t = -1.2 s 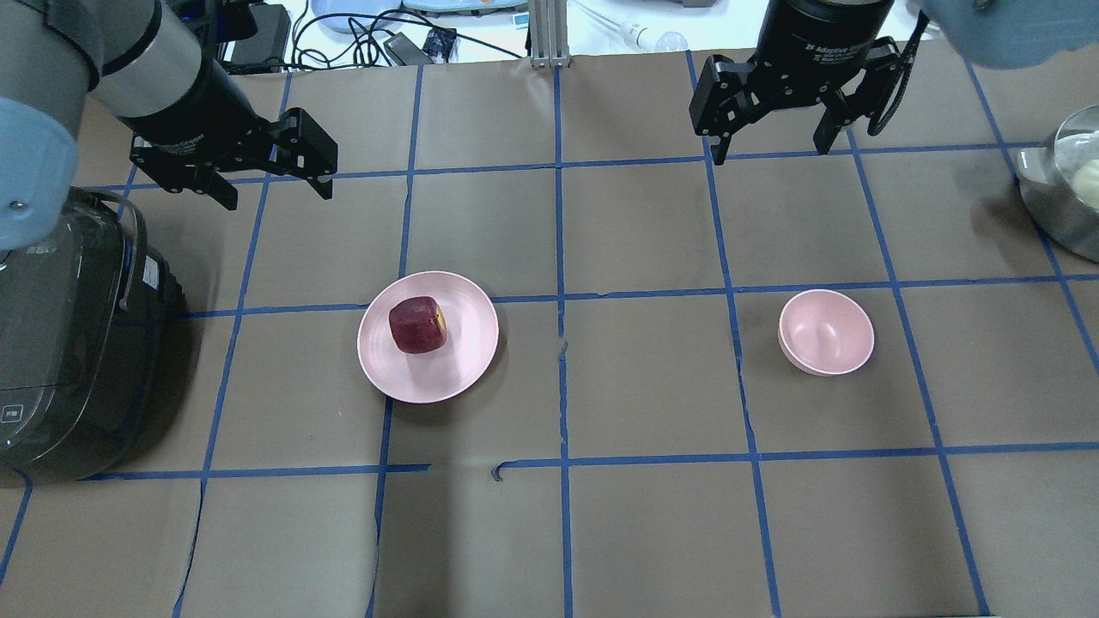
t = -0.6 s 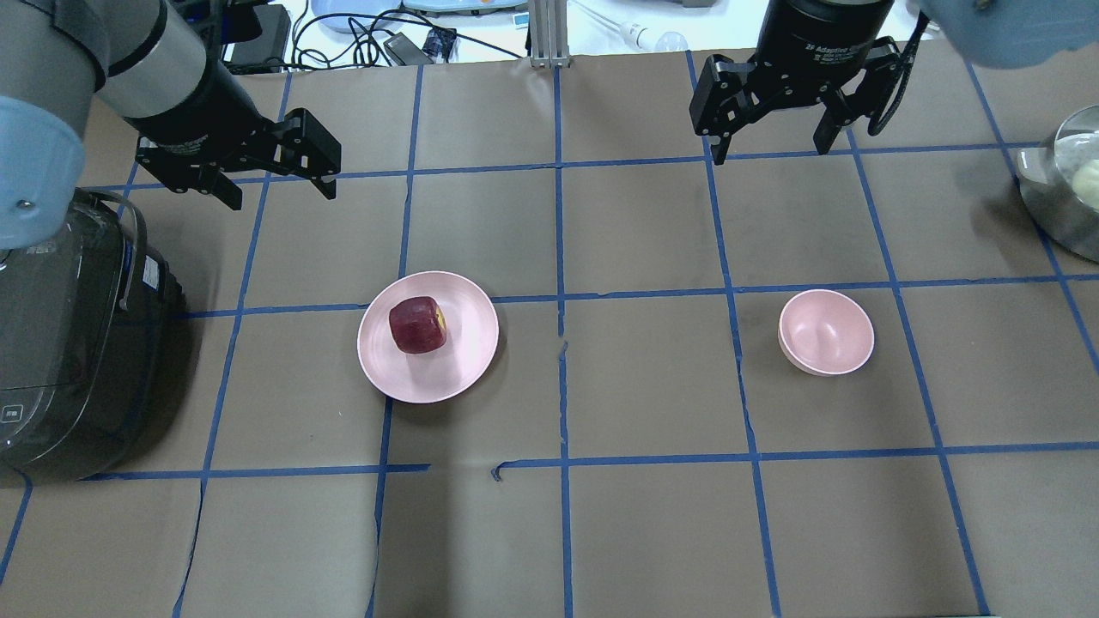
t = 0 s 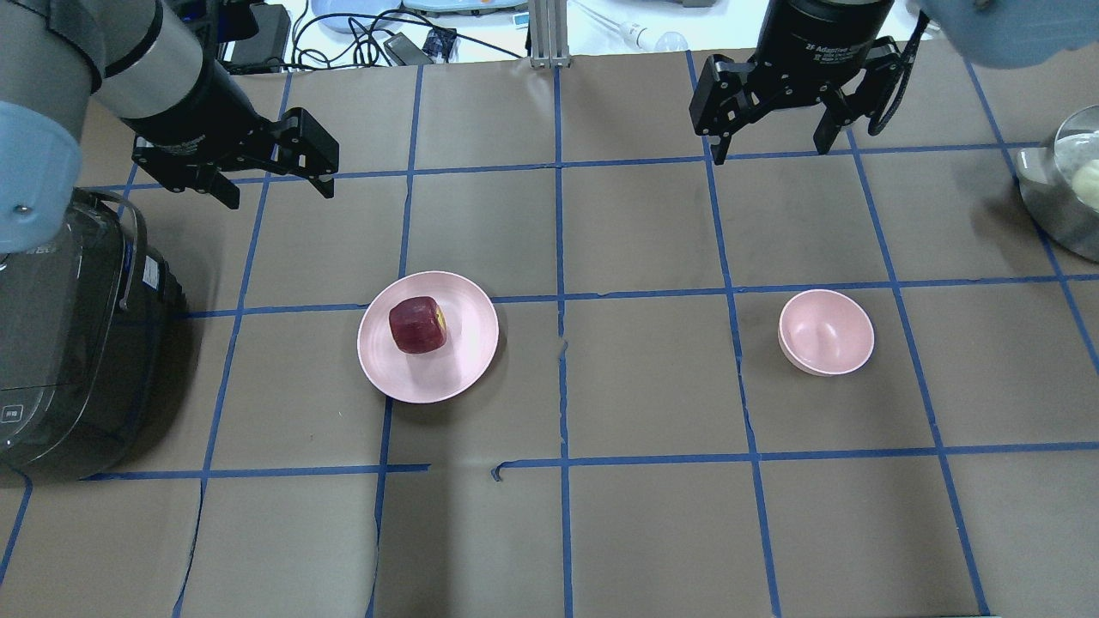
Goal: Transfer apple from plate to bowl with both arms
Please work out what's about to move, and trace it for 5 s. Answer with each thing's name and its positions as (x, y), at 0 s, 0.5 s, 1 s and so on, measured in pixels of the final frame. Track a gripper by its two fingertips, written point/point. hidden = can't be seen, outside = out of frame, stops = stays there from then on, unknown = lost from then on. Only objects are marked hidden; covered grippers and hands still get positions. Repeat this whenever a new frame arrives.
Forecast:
dark red apple: (417, 324) (417, 324) (417, 324) (417, 324) (417, 324) (417, 324) (419, 324) (419, 299) (487, 280) (548, 315) (559, 320)
robot's left gripper: (241, 201)/(328, 190) (243, 203)/(329, 192) (249, 211)/(334, 200) (279, 238)/(360, 227) (352, 302)/(419, 287) (381, 335)/(443, 315) (393, 340)/(449, 323) (401, 310)/(446, 299) (473, 289)/(521, 279) (525, 324)/(574, 316) (538, 334)/(586, 326)
robot's right gripper: (719, 155)/(814, 147) (719, 154)/(814, 146) (719, 154)/(814, 146) (720, 154)/(815, 146) (723, 155)/(818, 146) (730, 156)/(825, 147) (740, 159)/(836, 149) (780, 164)/(876, 158) (846, 182)/(930, 181) (843, 279)/(903, 278) (843, 329)/(859, 329)

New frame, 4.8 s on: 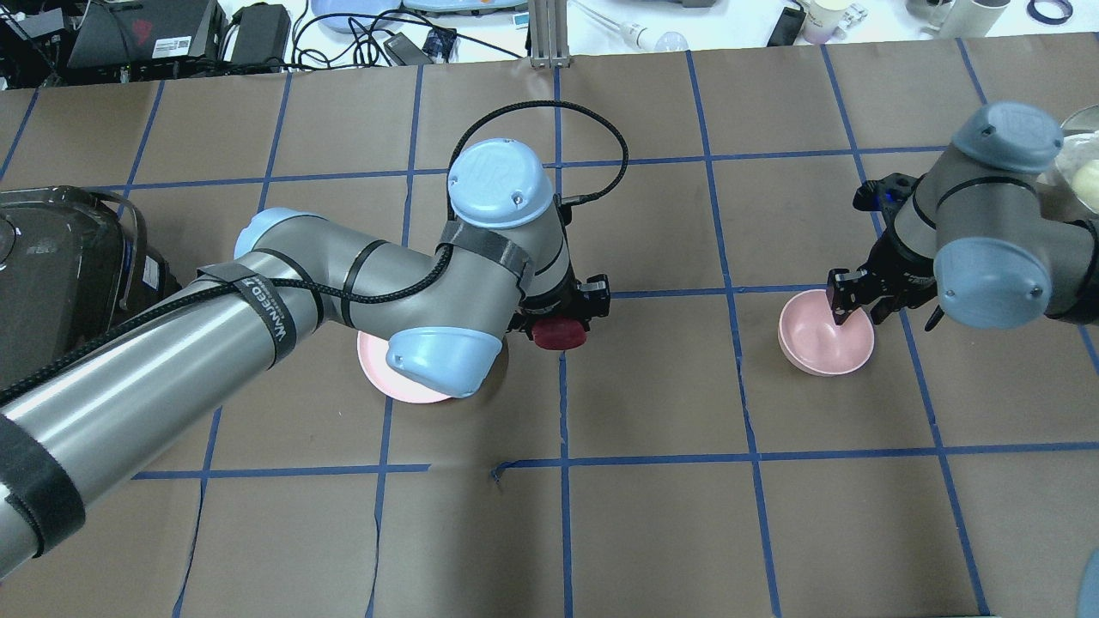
dark red apple: (558, 323) (561, 317) (555, 306) (550, 309) (554, 309) (598, 315) (644, 330) (664, 340) stops
small pink bowl: (826, 333) (811, 329) (731, 308) (683, 329) (661, 340) stops
robot's left gripper: (535, 332)/(583, 324) (539, 329)/(587, 321) (532, 314)/(582, 308) (525, 318)/(574, 313) (529, 319)/(578, 312) (575, 324)/(624, 314) (623, 343)/(672, 332) (639, 351)/(687, 342) (640, 353)/(689, 344) (623, 338)/(691, 328) (502, 286)/(573, 278)
robot's right gripper: (835, 315)/(876, 315) (848, 331)/(851, 331) (770, 309)/(773, 309) (702, 335)/(705, 335) (698, 319)/(722, 321) (741, 234)/(820, 234) (774, 163)/(868, 161) (776, 149)/(871, 146) stops

